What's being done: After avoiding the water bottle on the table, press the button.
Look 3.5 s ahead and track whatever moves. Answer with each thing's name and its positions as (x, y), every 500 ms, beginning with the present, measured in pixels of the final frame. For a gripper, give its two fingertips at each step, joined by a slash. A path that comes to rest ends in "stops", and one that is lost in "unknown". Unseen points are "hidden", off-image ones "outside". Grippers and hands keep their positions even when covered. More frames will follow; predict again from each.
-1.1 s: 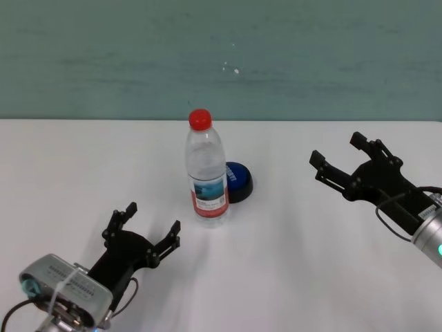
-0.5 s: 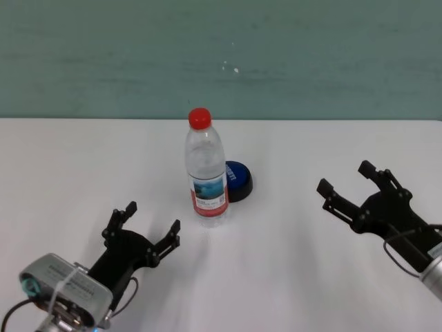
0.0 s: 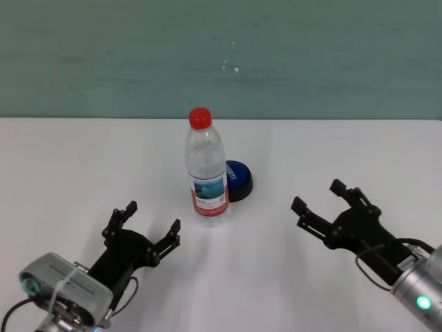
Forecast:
right gripper: (296, 201)/(336, 183) (284, 203)/(322, 189) (273, 207)/(311, 195) (266, 211)/(305, 197) stops

